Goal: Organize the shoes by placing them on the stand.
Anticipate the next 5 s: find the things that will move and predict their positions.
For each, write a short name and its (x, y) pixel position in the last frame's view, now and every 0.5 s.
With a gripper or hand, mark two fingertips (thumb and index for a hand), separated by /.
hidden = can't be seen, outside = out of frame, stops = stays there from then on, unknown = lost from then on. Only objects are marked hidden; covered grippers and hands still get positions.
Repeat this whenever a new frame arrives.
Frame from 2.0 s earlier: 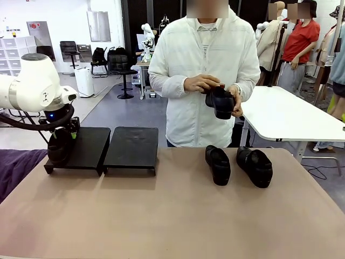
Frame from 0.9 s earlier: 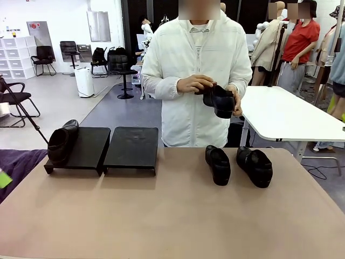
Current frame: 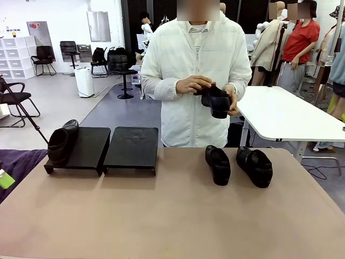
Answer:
black leather shoe: (216, 101) (215, 101) (217, 102) (218, 103) (227, 109) (267, 137) (280, 158) (282, 166) stops
red-brown shoe brush: (205, 89) (202, 85) (197, 85) (192, 84) (188, 86) (192, 98) (182, 123) (170, 144) hidden hidden hidden
hand on the left: (200, 82)/(212, 81) (197, 81)/(209, 80) (193, 82)/(204, 83) (189, 82)/(199, 85) (187, 85)/(195, 90) (192, 96)/(200, 101) (183, 123)/(185, 129) (169, 146)/(165, 151) (161, 146)/(159, 153) outside outside
hand on the right: (231, 108)/(228, 113) (231, 108)/(228, 113) (233, 109)/(230, 114) (235, 109)/(232, 115) (244, 113)/(243, 121) (282, 132)/(290, 147) (294, 152)/(303, 165) (282, 151)/(289, 161) (222, 136)/(224, 140) (218, 147)/(222, 152) (217, 147)/(222, 152)
robot's right gripper: outside outside (333, 129)/(335, 93) (252, 133)/(240, 110) (299, 124)/(290, 98) (329, 131)/(312, 106) outside outside (344, 134)/(313, 117) (235, 144)/(211, 137) (236, 144)/(212, 137)

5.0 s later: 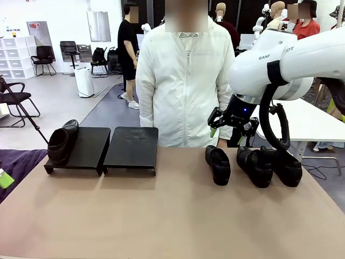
black leather shoe: (218, 165) (218, 165) (218, 165) (218, 165) (218, 165) (219, 165) (224, 160) (236, 160) (250, 177) (233, 193) (195, 209)
hand on the right: (217, 147)/(222, 152) (217, 147)/(221, 152) outside outside outside (229, 146)/(232, 150) (232, 147)/(236, 152) outside (227, 147)/(231, 151) stops
robot's right gripper: (236, 144)/(212, 137) (221, 149)/(199, 146) (220, 154)/(199, 151) (223, 160)/(202, 158) (218, 161)/(205, 160) (214, 163)/(211, 162) (216, 157)/(215, 157) (245, 160)/(244, 160) (255, 172)/(254, 172) (216, 205)/(215, 205) (168, 217)/(167, 217)

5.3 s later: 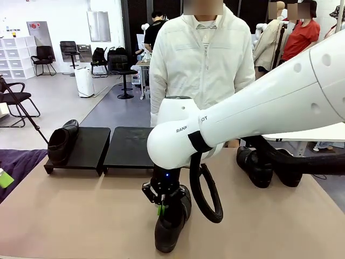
robot's left gripper: (8, 185)/outside (8, 185)/outside (8, 185)/outside (8, 185)/outside (8, 185)/outside (8, 185)/outside (8, 185)/outside (8, 185)/outside (22, 188)/(7, 188) (161, 181)/(134, 183) (175, 176)/(149, 179)
robot's right gripper: (161, 214)/(160, 214) (162, 216)/(161, 216) (169, 214)/(160, 216) (193, 198)/(169, 200) (293, 171)/(273, 163) (318, 165)/(307, 142) stops

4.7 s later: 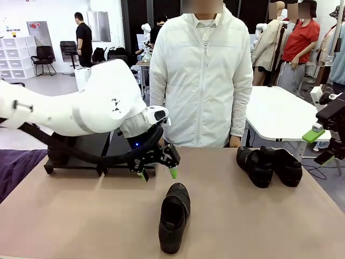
black leather shoe: (174, 217) (174, 217) (174, 217) (174, 217) (174, 217) (171, 214) (156, 194) (141, 175) (89, 171) (65, 174) (72, 163)
robot's left gripper: (174, 176)/(148, 179) (173, 181)/(148, 183) (173, 201)/(147, 202) (170, 215)/(144, 214) (168, 218)/(143, 216) (168, 216)/(154, 215) (164, 217)/(163, 217) (151, 188)/(150, 188) (66, 175)/(65, 175) (53, 180)/(52, 180) (53, 170)/(51, 171)

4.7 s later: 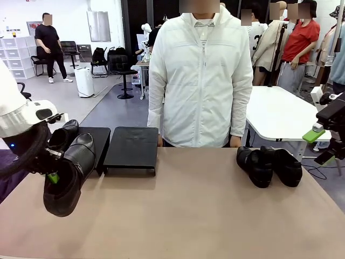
black leather shoe: (70, 174) (73, 156) (77, 137) (82, 128) (88, 133) (87, 142) stops
robot's left gripper: (55, 181)/(54, 181) (53, 148)/(52, 148) (62, 129)/(61, 129) (73, 133)/(72, 133) (80, 138)/(79, 138) (84, 137)/(75, 137) (88, 128)/(70, 129) (75, 130)/(54, 128) (46, 171)/(23, 177) (49, 175)/(27, 181) (48, 174)/(25, 180)

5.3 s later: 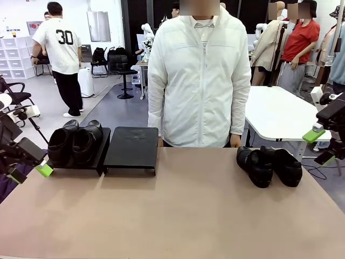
black leather shoe: (255, 167) (255, 167) (255, 167) (255, 167) (255, 167) (255, 167) (255, 167) (255, 167) (254, 167) (252, 166) (258, 156)
robot's right gripper: (317, 164)/(306, 141) (260, 133)/(245, 121) (255, 135)/(237, 131) (262, 135)/(243, 133) (283, 148)/(261, 147) (279, 158)/(257, 156) (277, 161)/(255, 159) (273, 164)/(256, 163) (267, 166)/(260, 165) (264, 165)/(263, 165) (272, 155)/(271, 154)

